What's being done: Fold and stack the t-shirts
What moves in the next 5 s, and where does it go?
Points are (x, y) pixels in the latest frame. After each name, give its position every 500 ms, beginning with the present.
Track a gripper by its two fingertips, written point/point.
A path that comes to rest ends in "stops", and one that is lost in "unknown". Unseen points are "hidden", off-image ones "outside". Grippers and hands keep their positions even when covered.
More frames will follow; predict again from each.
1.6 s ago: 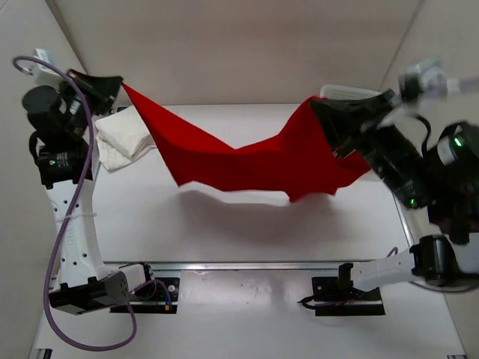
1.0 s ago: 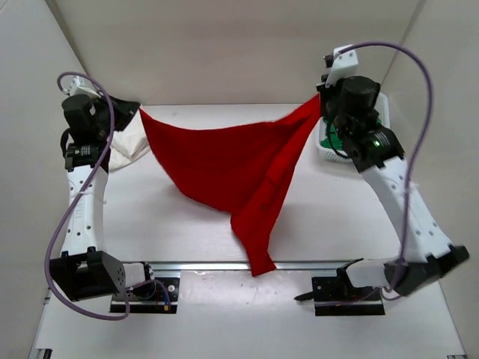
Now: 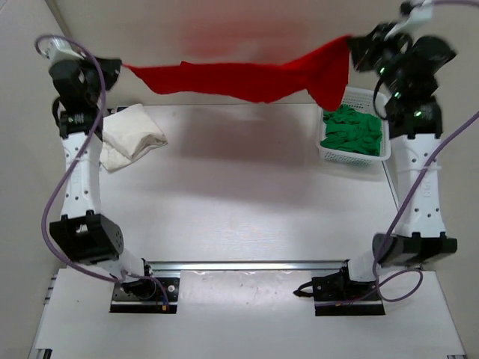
red t-shirt: (254, 78) (249, 123) (244, 167) (243, 179) (243, 171) (242, 167) stops
robot's left gripper: (119, 59)/(119, 59) (147, 186)/(147, 186) (149, 193)/(149, 193) (150, 197)/(150, 197) (153, 189)/(153, 189) (152, 177)/(152, 177) (157, 176)/(157, 175) (153, 192)/(156, 187) (161, 198)/(163, 195) (163, 195)/(163, 195) (156, 197)/(156, 197)
robot's right gripper: (346, 41)/(349, 41) (311, 203)/(313, 203) (309, 229)/(311, 229) (316, 224)/(318, 224) (318, 183)/(320, 184) (315, 167)/(317, 167) (313, 162)/(315, 163) (312, 160)/(314, 161) (312, 200)/(316, 202) (319, 203)/(327, 210) (324, 204)/(326, 205)

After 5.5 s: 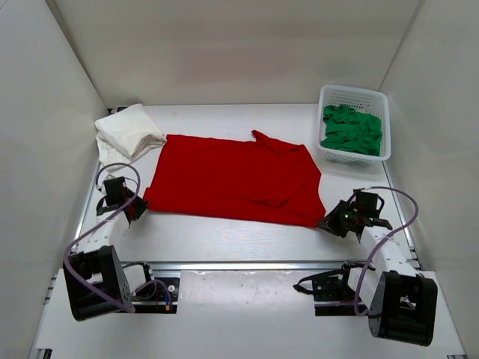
red t-shirt: (237, 180) (237, 182) (237, 182) (237, 182) (237, 182) (237, 182) (237, 182) (237, 183) (235, 191) (234, 197) (234, 197)
robot's left gripper: (146, 206)/(146, 206) (148, 210)/(153, 206) (206, 195)/(208, 195) (210, 199)/(211, 199) (209, 199)/(211, 199) (212, 201)/(214, 200) (200, 205)/(202, 205) (206, 210)/(207, 209) (197, 222)/(197, 222) (204, 173)/(205, 172) (187, 153)/(189, 152)
robot's right gripper: (318, 223)/(319, 225) (312, 205)/(318, 209) (275, 204)/(285, 207) (276, 203)/(279, 204) (261, 167)/(269, 171) (266, 194)/(268, 195) (259, 185)/(262, 185) (255, 208)/(257, 208) (249, 230)/(251, 230) (275, 167)/(277, 167) (282, 150)/(288, 151)

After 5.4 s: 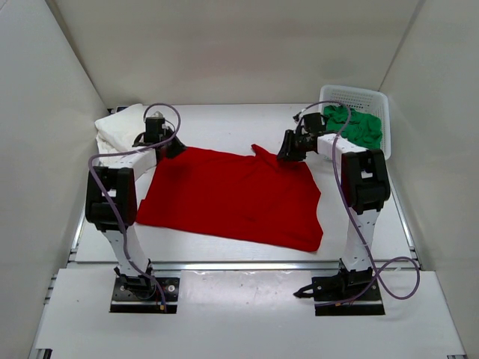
red t-shirt: (234, 197) (234, 197) (234, 197) (234, 196) (234, 196) (234, 195) (234, 194) (231, 201) (231, 209) (231, 211) (233, 214)
robot's left gripper: (184, 149)/(185, 148) (178, 147)/(179, 146) (170, 146)/(176, 143) (166, 143)/(171, 141) (165, 143)/(170, 141) (166, 145)/(170, 143) (170, 145)/(170, 145) (164, 152)/(164, 152) (153, 164)/(153, 164) (141, 183)/(151, 177) (176, 173)/(183, 169)
robot's right gripper: (277, 158)/(284, 159) (274, 157)/(280, 159) (276, 155)/(277, 155) (280, 146)/(281, 147) (283, 146)/(285, 147) (284, 143)/(285, 143) (288, 143)/(289, 144) (288, 182)/(289, 182) (291, 205)/(293, 205) (295, 238)/(300, 238) (308, 205)/(314, 207)

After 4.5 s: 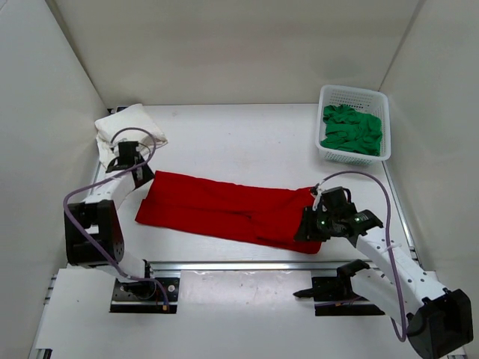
red t-shirt: (231, 212) (233, 214) (232, 213) (232, 207) (232, 207) (226, 199) (209, 177) (207, 176) (204, 175) (207, 165) (207, 165)
robot's left gripper: (139, 183)/(149, 177) (181, 175)/(187, 172) (179, 185)/(183, 182) (170, 182)/(172, 178) (173, 179)/(177, 175) (195, 179)/(201, 177) (192, 192)/(197, 191) (199, 193)/(199, 193) (210, 192)/(211, 191) (205, 178)/(208, 177) (191, 177)/(194, 176)
robot's right gripper: (295, 238)/(301, 239) (308, 203)/(315, 205) (313, 193)/(315, 194) (320, 185)/(324, 189) (297, 189)/(298, 189) (272, 187)/(274, 187) (241, 123)/(244, 123) (258, 192)/(259, 192) (260, 157)/(261, 157) (254, 168)/(261, 169) (204, 195)/(210, 196)

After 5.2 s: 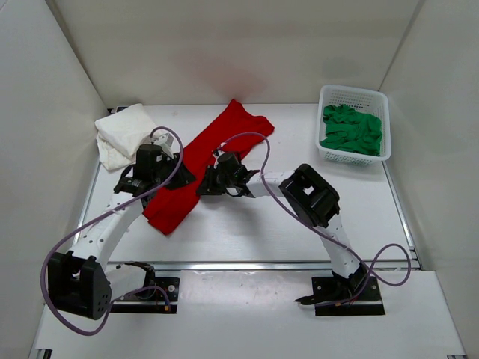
red t-shirt: (207, 165) (220, 170) (243, 178) (244, 178) (244, 184) (246, 177) (247, 163) (247, 157) stops
robot's left gripper: (191, 179)/(195, 177) (203, 189)/(207, 188) (203, 227)/(212, 226) (214, 239)/(219, 239) (219, 245)/(219, 245) (217, 227)/(217, 227) (220, 172)/(220, 172) (216, 163)/(222, 160) (234, 171)/(239, 169) (231, 193)/(234, 191) (222, 191)/(227, 189)
robot's right gripper: (196, 193)/(199, 193) (254, 198)/(257, 199) (273, 204)/(280, 206) (273, 240)/(278, 242) (275, 250)/(276, 250) (281, 235)/(283, 235) (275, 167)/(277, 168) (275, 155)/(277, 156) (263, 151)/(265, 151) (244, 168)/(245, 168) (259, 152)/(261, 153)

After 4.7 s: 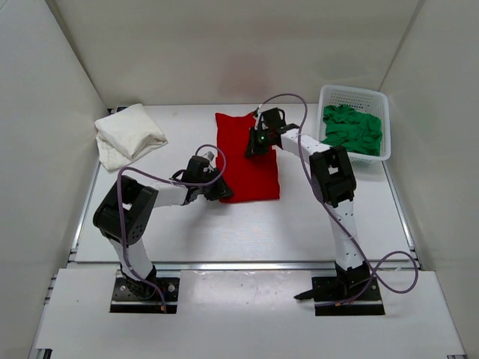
red t-shirt: (246, 158) (246, 159) (246, 159) (247, 160) (250, 170) (254, 178) (256, 169) (258, 165) stops
robot's left gripper: (230, 195)/(233, 193) (216, 191)/(222, 189) (219, 199)/(224, 196) (222, 200)/(222, 200) (217, 223)/(217, 223) (226, 173)/(226, 173) (233, 146)/(235, 145) (213, 151)/(224, 144) (244, 146)/(251, 142) (236, 144)/(243, 138) (214, 141)/(226, 135)
robot's right gripper: (245, 155)/(247, 155) (269, 172)/(271, 172) (274, 193)/(280, 196) (273, 196)/(274, 196) (269, 235)/(271, 235) (282, 177)/(283, 178) (282, 148)/(284, 149) (278, 145)/(280, 145) (268, 158)/(269, 158) (272, 159)/(274, 159) (271, 151)/(278, 153)

